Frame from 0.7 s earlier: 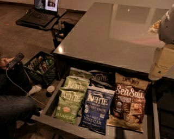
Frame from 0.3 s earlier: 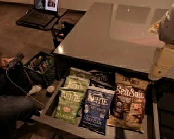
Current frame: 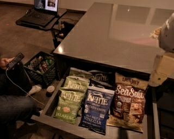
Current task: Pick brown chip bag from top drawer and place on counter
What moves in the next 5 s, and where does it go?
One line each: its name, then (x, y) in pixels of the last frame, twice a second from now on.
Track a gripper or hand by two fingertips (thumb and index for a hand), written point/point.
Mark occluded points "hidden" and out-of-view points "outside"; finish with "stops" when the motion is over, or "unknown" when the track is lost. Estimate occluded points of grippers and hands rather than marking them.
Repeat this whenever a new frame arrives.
robot gripper: (152, 86)/(151, 36) (151, 95)/(151, 48) (152, 107)/(151, 59) (152, 115)/(152, 67) (147, 123)/(148, 75) (140, 131)/(143, 85) (136, 132)/(140, 88) (133, 129)/(138, 87) (127, 124)/(135, 85) (126, 120)/(133, 82) (124, 115)/(131, 81)
hand on the left: outside (1, 73)/(0, 68) outside outside outside outside outside outside (4, 64)/(1, 60) (6, 62)/(1, 55) (5, 58)/(2, 51)

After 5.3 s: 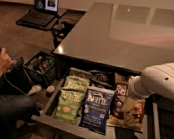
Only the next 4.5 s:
brown chip bag: (129, 103) (128, 103) (127, 105) (126, 107) (127, 108) (131, 106) (136, 104) (141, 103) (145, 100) (148, 96)
robot gripper: (123, 112)/(128, 80) (122, 110)/(127, 82) (122, 104)/(125, 87) (121, 100)/(124, 90) (122, 98)/(124, 91) (128, 95)/(130, 89) (135, 94)/(136, 88) (142, 93)/(143, 86) (147, 88)/(148, 81) (149, 84)/(151, 78)
hand on the left: (4, 55)/(4, 48) (3, 57)/(4, 52) (2, 58)/(1, 53) outside outside outside outside outside outside outside

